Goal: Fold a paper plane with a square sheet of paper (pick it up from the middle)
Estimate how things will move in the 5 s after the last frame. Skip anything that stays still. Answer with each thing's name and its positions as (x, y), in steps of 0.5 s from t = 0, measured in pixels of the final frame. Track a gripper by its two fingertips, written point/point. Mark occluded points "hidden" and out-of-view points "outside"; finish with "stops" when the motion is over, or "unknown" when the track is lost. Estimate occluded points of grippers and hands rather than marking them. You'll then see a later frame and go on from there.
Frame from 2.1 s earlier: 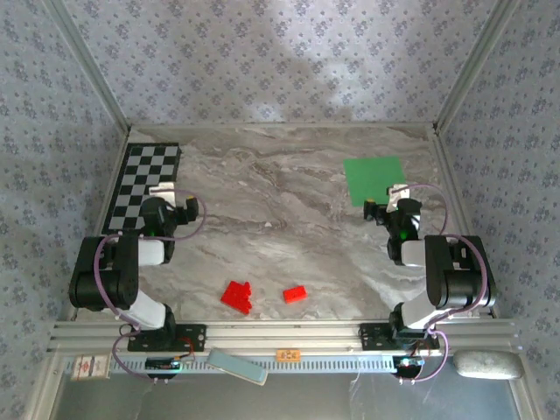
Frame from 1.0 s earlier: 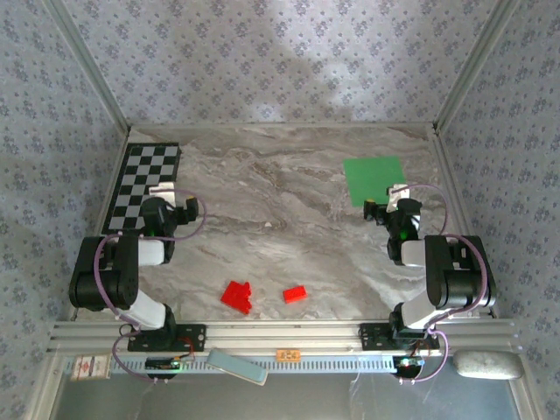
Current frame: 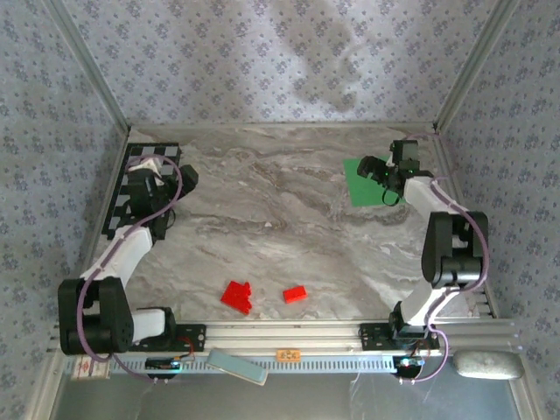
green paper sheet: (376, 181) (376, 181) (361, 185) (319, 200) (288, 222) (288, 222) (289, 224) (286, 231) (283, 235) stops
robot's left gripper: (169, 185)/(191, 170) (208, 195)/(227, 181) (209, 196)/(228, 182) (207, 202)/(227, 187) (205, 207)/(226, 192) (206, 210)/(227, 194) (208, 211)/(230, 195) (210, 215)/(233, 200) (219, 225)/(245, 212) (259, 230)/(288, 224) (264, 235)/(292, 235)
robot's right gripper: (365, 168)/(390, 180) (364, 170)/(386, 184) (362, 174)/(383, 189) (302, 196)/(326, 206) (284, 195)/(306, 203) (282, 189)/(300, 189) (282, 193)/(301, 191) (285, 207)/(305, 212) (291, 186)/(315, 200) (335, 190)/(360, 203) (338, 188)/(363, 201)

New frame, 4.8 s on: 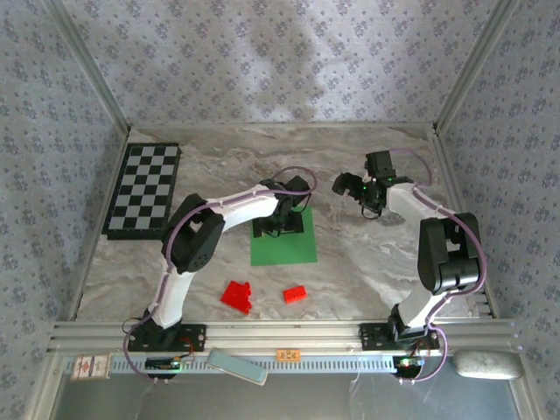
green paper sheet: (283, 235) (280, 244) (279, 246) (279, 246) (278, 245) (284, 228) (288, 220) (285, 224) (282, 226) (277, 227) (273, 227)
robot's left gripper: (264, 234)/(292, 231) (263, 236)/(290, 243) (265, 234)/(294, 238) (265, 239)/(291, 245) (266, 239)/(287, 244) (273, 231)/(283, 230) (285, 216)/(291, 214) (276, 224)/(281, 222) (268, 229)/(278, 225) (254, 235)/(274, 229) (257, 233)/(269, 230)
robot's right gripper: (339, 188)/(363, 201) (338, 189)/(362, 202) (338, 190)/(363, 203) (339, 191)/(363, 204) (339, 191)/(363, 203) (336, 189)/(357, 202) (315, 196)/(327, 204) (296, 224)/(299, 226) (293, 226)/(296, 227) (288, 226)/(290, 227) (290, 214)/(298, 218)

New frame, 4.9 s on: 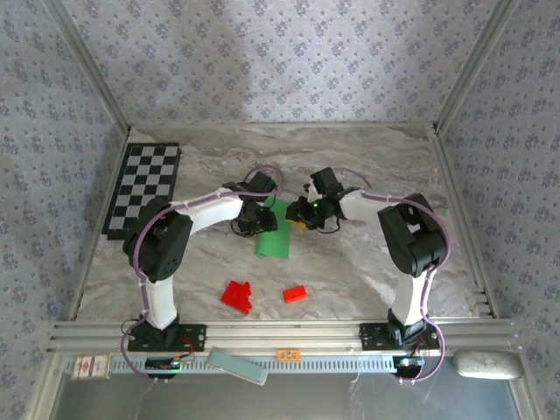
robot's left gripper: (257, 233)/(271, 230) (254, 232)/(263, 229) (253, 233)/(262, 229) (253, 233)/(262, 229) (244, 232)/(261, 226) stops
robot's right gripper: (287, 219)/(295, 223) (297, 214)/(305, 218) (290, 223)/(297, 226) (277, 228)/(281, 229) (277, 229)/(281, 230) (277, 225)/(282, 226) (299, 218)/(306, 221) stops

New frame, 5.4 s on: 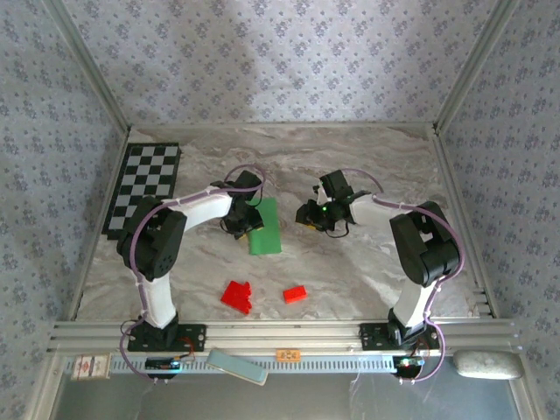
robot's left gripper: (246, 235)/(257, 229) (246, 235)/(257, 229) (246, 235)/(257, 229) (246, 236)/(257, 230) (246, 236)/(257, 230) (246, 236)/(257, 230) (246, 236)/(257, 230) (243, 217)/(255, 210) (260, 216)/(264, 214) (263, 227)/(265, 226) (253, 232)/(255, 232)
robot's right gripper: (297, 221)/(305, 224) (297, 221)/(305, 224) (289, 223)/(296, 226) (273, 226)/(280, 228) (269, 223)/(275, 225) (270, 225)/(276, 227) (272, 229)/(277, 230) (274, 230)/(279, 231) stops

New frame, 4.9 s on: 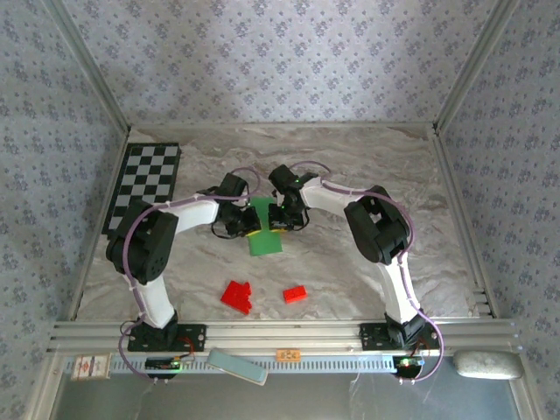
robot's left gripper: (257, 231)/(258, 230) (242, 226)/(243, 225) (260, 223)/(261, 222) (242, 218)/(244, 218) (255, 212)/(256, 212) (248, 212)/(249, 212) (248, 201)/(249, 200) (250, 205)/(251, 204) (244, 199)/(244, 198) (241, 196)/(242, 195) (254, 225)/(255, 224)

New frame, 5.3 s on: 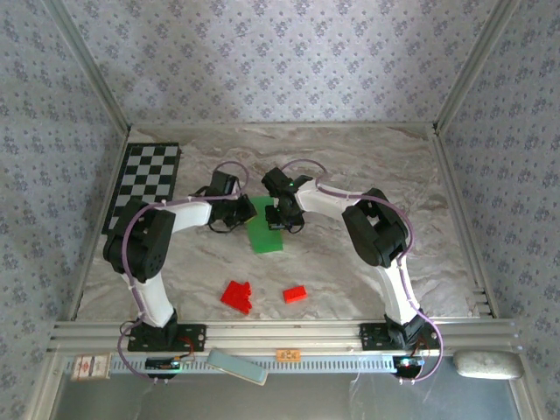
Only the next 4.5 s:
robot's left gripper: (254, 215)/(255, 215) (243, 218)/(244, 217) (259, 228)/(260, 227) (256, 238)/(257, 237) (251, 239)/(252, 239) (258, 243)/(259, 243) (248, 250)/(250, 249) (257, 249)/(258, 248) (242, 249)/(245, 248) (242, 230)/(248, 224)
robot's right gripper: (279, 232)/(282, 232) (279, 232)/(282, 232) (279, 233)/(282, 232) (279, 233)/(282, 232) (279, 232)/(282, 232) (279, 233)/(282, 232) (279, 233)/(282, 232) (279, 233)/(282, 232) (278, 231)/(281, 231) (272, 222)/(284, 221)

